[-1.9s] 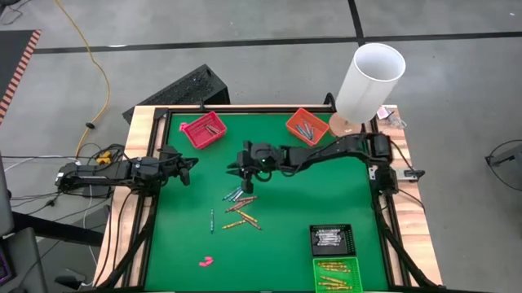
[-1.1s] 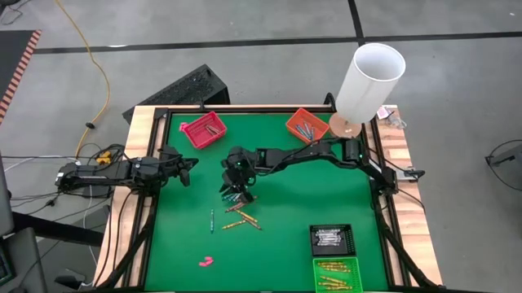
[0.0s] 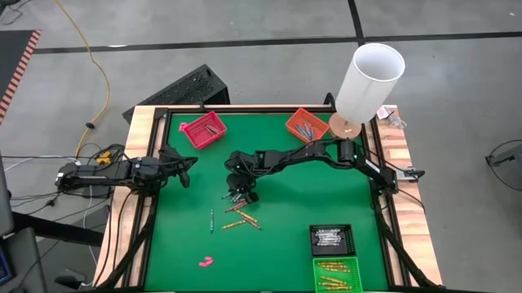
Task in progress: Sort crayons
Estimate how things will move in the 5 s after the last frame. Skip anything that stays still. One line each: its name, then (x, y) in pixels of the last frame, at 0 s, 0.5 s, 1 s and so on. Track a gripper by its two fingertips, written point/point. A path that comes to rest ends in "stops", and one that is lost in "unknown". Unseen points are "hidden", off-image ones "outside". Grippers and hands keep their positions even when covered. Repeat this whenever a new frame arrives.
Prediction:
blue crayon: (230, 194) (230, 193) (231, 179) hidden hidden hidden hidden (309, 131) stops
robot's right gripper: (232, 195)/(230, 192) (235, 191)/(234, 189) (230, 180)/(230, 180) (245, 134)/(245, 134) (282, 130)/(282, 130) (305, 130)/(305, 130) (313, 128)/(314, 128) (311, 130)/(316, 127) (300, 122)/(305, 118) (274, 153)/(276, 146) (257, 178)/(258, 172)

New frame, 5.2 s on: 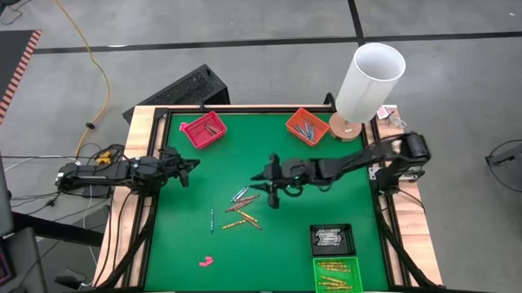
blue crayon: (238, 194) (238, 194) (238, 194) (238, 194) (232, 185) (221, 169) (211, 156) (207, 151) stops
white crayon: (241, 194) (241, 194) (241, 194) (241, 194) (238, 185) (231, 174) (225, 165) (222, 160) (221, 157) stops
red crayon: (248, 198) (248, 198) (248, 199) (250, 198) (250, 196) (240, 184) (228, 155) (219, 133) (212, 123) (208, 118) (208, 119)
robot's right gripper: (250, 187)/(251, 181) (247, 203)/(247, 197) (251, 201)/(251, 195) (258, 200)/(258, 194) (259, 196)/(259, 195) (251, 191)/(251, 191) (235, 155)/(235, 155) (232, 128)/(232, 128) (224, 122)/(224, 122) (209, 119)/(210, 119) (212, 121)/(212, 121)

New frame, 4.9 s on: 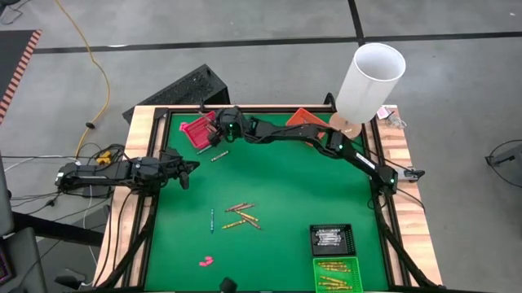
robot's left gripper: (199, 164)/(199, 164) (199, 164)/(199, 164) (199, 164)/(199, 164) (198, 161)/(198, 161) (202, 164)/(202, 164) (190, 157)/(190, 157) (191, 150)/(191, 150) (188, 150)/(188, 150) (189, 153)/(189, 153) (212, 166)/(212, 166) (207, 156)/(207, 156)
robot's right gripper: (211, 121)/(212, 121) (214, 121)/(217, 118) (208, 135)/(208, 134) (212, 136)/(212, 136) (251, 108)/(251, 108) (269, 115)/(269, 115) (276, 119)/(276, 119) (280, 126)/(280, 126) (281, 132)/(281, 132) (281, 135)/(281, 135) (281, 137)/(281, 137)

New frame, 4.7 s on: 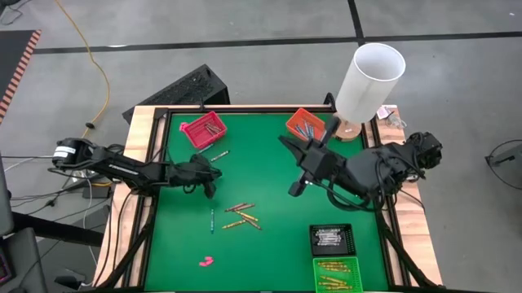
blue crayon: (205, 149) (205, 149) (205, 149) (207, 150) (216, 154) stops
white crayon: (219, 155) (219, 155) (219, 155) (220, 156) (223, 158) (237, 162) (245, 166) hidden (254, 169) hidden (252, 168)
robot's left gripper: (221, 173)/(221, 173) (201, 153)/(201, 153) (191, 148)/(191, 148) (197, 152)/(197, 152) (218, 165)/(218, 165) (230, 162)/(230, 162) (212, 149)/(212, 149) (192, 156)/(192, 156) (190, 158)/(190, 158) stops
robot's right gripper: (281, 136)/(281, 136) (281, 137)/(281, 137) (284, 131)/(284, 131) (284, 131)/(284, 131) (284, 134)/(284, 134) (278, 129)/(278, 129) (260, 140)/(260, 140) (236, 140)/(236, 140) (217, 153)/(221, 147) (213, 157)/(218, 150) (221, 158)/(226, 153)

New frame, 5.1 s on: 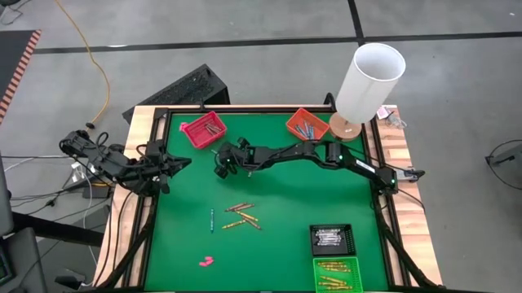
blue crayon: (219, 156) (221, 157) hidden hidden (305, 131) (309, 130) (311, 126) (307, 125) hidden hidden (307, 130)
robot's right gripper: (223, 157)/(227, 153) (226, 161)/(226, 160) (229, 152)/(229, 152) (263, 132)/(263, 131) (299, 130)/(299, 130) (310, 134)/(310, 134) (314, 130)/(314, 130) (309, 128)/(310, 128) (305, 128)/(308, 127) (281, 129)/(284, 126) (272, 154)/(274, 151)

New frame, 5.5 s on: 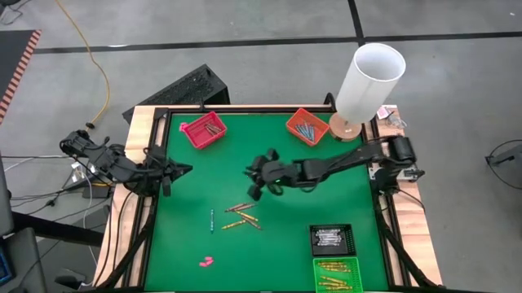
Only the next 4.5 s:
robot's left gripper: (192, 167)/(192, 167) (190, 173)/(190, 173) (188, 177)/(188, 177) stops
robot's right gripper: (244, 172)/(247, 169) (207, 203)/(207, 198) (200, 212)/(200, 207) (210, 213)/(212, 209) (209, 223)/(211, 219) (203, 229)/(205, 225) (206, 232)/(212, 226) (207, 220)/(218, 214) (209, 219)/(219, 211) (201, 219)/(203, 216)

